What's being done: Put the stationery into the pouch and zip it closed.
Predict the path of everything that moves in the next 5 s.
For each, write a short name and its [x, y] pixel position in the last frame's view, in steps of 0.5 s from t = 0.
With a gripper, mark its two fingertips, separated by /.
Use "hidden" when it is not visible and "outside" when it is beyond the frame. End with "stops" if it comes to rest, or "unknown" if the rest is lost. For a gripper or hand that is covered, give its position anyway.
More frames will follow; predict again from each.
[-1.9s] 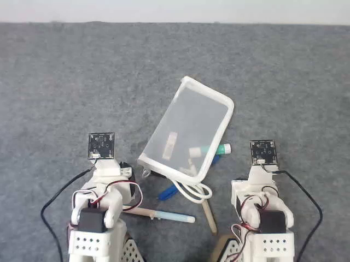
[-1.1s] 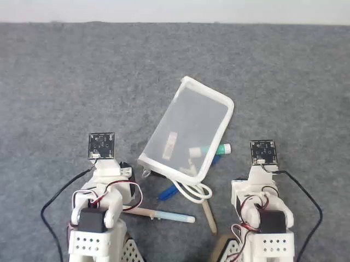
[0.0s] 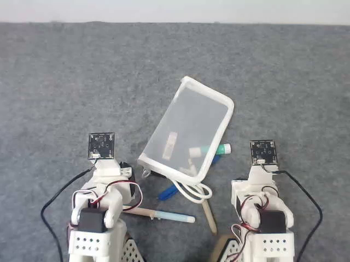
translucent white zipper pouch: [188, 131] [188, 131] [188, 131] [188, 131] [188, 131] [188, 131] [188, 131] [188, 131] [188, 130] [189, 126] [190, 121]
right gripper: [242, 179]/[247, 179] [242, 179]/[247, 179] [242, 179]/[247, 179] [242, 179]/[247, 179] [242, 179]/[247, 179] [245, 164]/[248, 163] [244, 150]/[247, 149] [224, 150]/[228, 147] [189, 173]/[196, 169] [191, 170]/[197, 166] [192, 167]/[198, 163]

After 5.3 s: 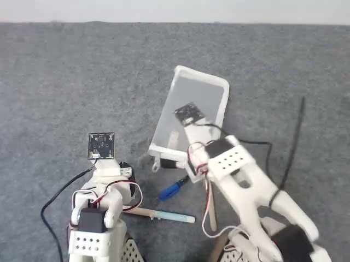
translucent white zipper pouch: [190, 118] [207, 118] [221, 119] [224, 120] [225, 120] [224, 116] [220, 92] [223, 74] stops
beige pen: [209, 194] [215, 193] [223, 194] stops
green and white glue stick: [210, 151] [210, 151] [210, 151] [210, 151] [210, 151] [209, 149] [207, 139] [206, 136] stops
right gripper: [192, 165]/[199, 162] [223, 163]/[229, 161] [248, 166]/[254, 165] [246, 165]/[252, 164] [239, 163]/[245, 161] [232, 157]/[238, 155] [229, 135]/[235, 133] [238, 117]/[244, 115] [233, 120]/[245, 117] [222, 131]/[239, 126] [225, 130]/[242, 125]

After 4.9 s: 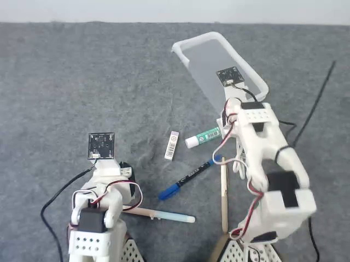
translucent white zipper pouch: [221, 74] [221, 75] [221, 78] [217, 82] [214, 89] [211, 96] [210, 102] [207, 109] [205, 111] [202, 112] [200, 113]
left gripper: [117, 163]/[121, 163] [117, 163]/[121, 163] [117, 163]/[121, 163] [117, 163]/[121, 163] [117, 163]/[121, 163] [117, 163]/[121, 163] [117, 160]/[121, 160] [116, 142]/[119, 143] [120, 127]/[126, 129] [127, 128]/[145, 133] [134, 129]/[164, 138]
right gripper: [224, 130]/[242, 125] [228, 130]/[242, 127] [229, 130]/[235, 128] [218, 124]/[223, 122] [209, 126]/[215, 123] [201, 127]/[206, 124] [197, 138]/[202, 135] [192, 142]/[197, 138] [186, 141]/[192, 136] [182, 142]/[189, 137] [178, 143]/[186, 138]

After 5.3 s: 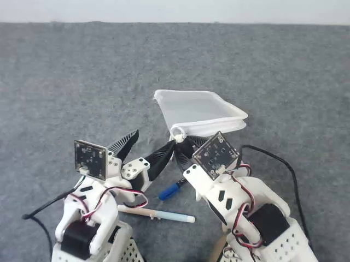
translucent white zipper pouch: [199, 114] [196, 115] [191, 116] [183, 117] [163, 115] [168, 116] [170, 117] [169, 118] [161, 117] [151, 117] [138, 117]
left gripper: [138, 130]/[175, 140] [138, 127]/[170, 135] [135, 127]/[158, 131] [133, 127]/[140, 128] [116, 125]/[119, 125] [114, 127]/[134, 131] [115, 129]/[142, 135] [119, 130]/[142, 134] [116, 129]/[126, 131] [109, 129]/[113, 129] [97, 128]/[101, 128]
right gripper: [176, 144]/[184, 138] [174, 147]/[183, 140] [173, 151]/[181, 144] [173, 154]/[180, 147] [184, 147]/[191, 141] [188, 144]/[195, 138] [189, 145]/[195, 139] [188, 146]/[195, 140] [188, 146]/[194, 140] [196, 141]/[214, 130] [205, 133]/[229, 121]

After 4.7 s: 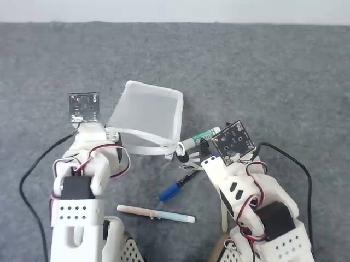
translucent white zipper pouch: [147, 118] [132, 116] [122, 116] [122, 116] [122, 116] [122, 116] [121, 114] [123, 110] [123, 110] [127, 111] [127, 106]
beige pen: [224, 194] [224, 194] [224, 194] [224, 194] [224, 195] [223, 197] [223, 197] [214, 191] [207, 169] [184, 133] [152, 108]
left gripper: [105, 129]/[109, 129] [91, 127]/[95, 127] [84, 128]/[87, 128] [84, 128]/[87, 128] [84, 128]/[87, 128] [83, 127]/[87, 127] [82, 124]/[86, 124] [83, 114]/[87, 114] [83, 102]/[87, 102] [85, 99]/[89, 99] [85, 96]/[89, 95]
right gripper: [202, 138]/[227, 123] [208, 129]/[230, 120] [210, 147]/[230, 139] [213, 163]/[231, 156] [215, 168]/[229, 162] [216, 168]/[222, 166] [217, 167]/[223, 166] [212, 160]/[218, 159] [207, 139]/[214, 137] [185, 109]/[195, 105] [152, 91]/[165, 84]

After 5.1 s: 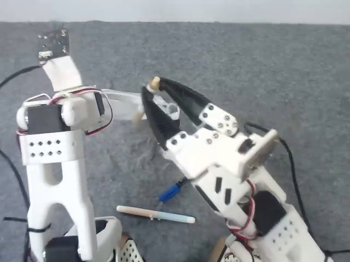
translucent white zipper pouch: [127, 105] [127, 105] [125, 105] [122, 106] [122, 106] [122, 106] [122, 109] [122, 112] [122, 111] [120, 107] [120, 107]
beige pen: [146, 103] [134, 86] [135, 99] [131, 106] [133, 108] [133, 108] [133, 113] [134, 116] [133, 114] [130, 110] [124, 109]
left gripper: [85, 95]/[89, 94] [85, 95]/[89, 94] [83, 95]/[87, 94] [81, 95]/[85, 94] [81, 95]/[85, 95] [81, 96]/[84, 96] [79, 100]/[83, 100] [79, 103]/[83, 103] [79, 102]/[83, 101] [78, 96]/[82, 96] [78, 96]/[82, 96]
right gripper: [145, 87]/[159, 80] [124, 73]/[135, 64] [125, 90]/[135, 81] [121, 101]/[134, 84] [125, 106]/[142, 85] [136, 110]/[153, 91] [165, 107]/[183, 98] [183, 115]/[204, 112] [188, 129]/[209, 130] [194, 131]/[214, 136] [198, 130]/[216, 140]

